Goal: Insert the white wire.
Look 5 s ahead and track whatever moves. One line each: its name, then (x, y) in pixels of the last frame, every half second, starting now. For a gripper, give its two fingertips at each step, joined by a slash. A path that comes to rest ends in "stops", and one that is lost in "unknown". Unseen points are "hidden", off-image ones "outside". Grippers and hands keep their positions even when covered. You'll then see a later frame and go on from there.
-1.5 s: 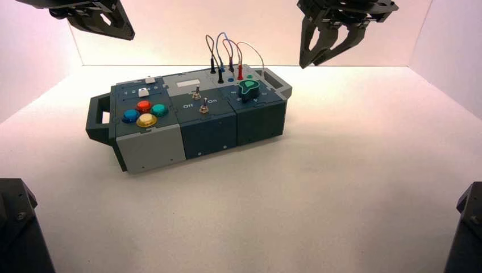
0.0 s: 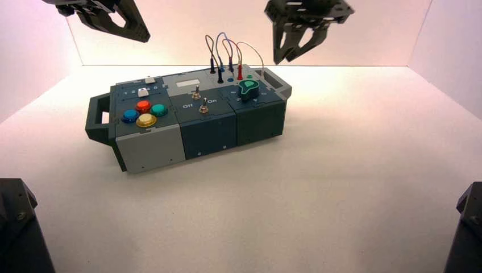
white wire: (255, 56) (255, 56) (255, 56) (255, 56) (255, 56) (255, 56) (255, 56) (254, 53) (253, 46) (250, 46) (247, 47)
robot's right gripper: (266, 58)/(296, 54) (256, 64)/(283, 59) (252, 67)/(279, 61) (251, 68)/(277, 61) (252, 72)/(277, 65) (252, 71)/(273, 65) (262, 67)/(262, 67) (264, 63)/(264, 63) (265, 48)/(265, 48) (258, 46)/(258, 46) (253, 47)/(254, 47)

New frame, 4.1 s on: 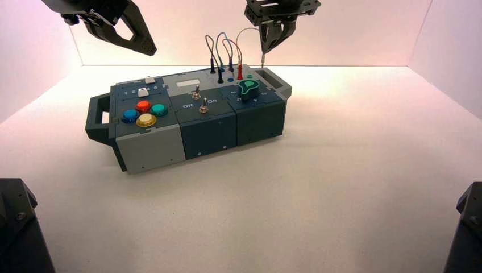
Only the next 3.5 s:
white wire: (253, 44) (250, 46) (246, 47) (243, 49) stops
robot's right gripper: (264, 47)/(264, 47) (256, 46)/(256, 46) (253, 47)/(253, 47) (250, 53)/(250, 53) (250, 55)/(250, 55) (250, 59)/(250, 59) (249, 64)/(249, 64) (244, 71)/(260, 67)

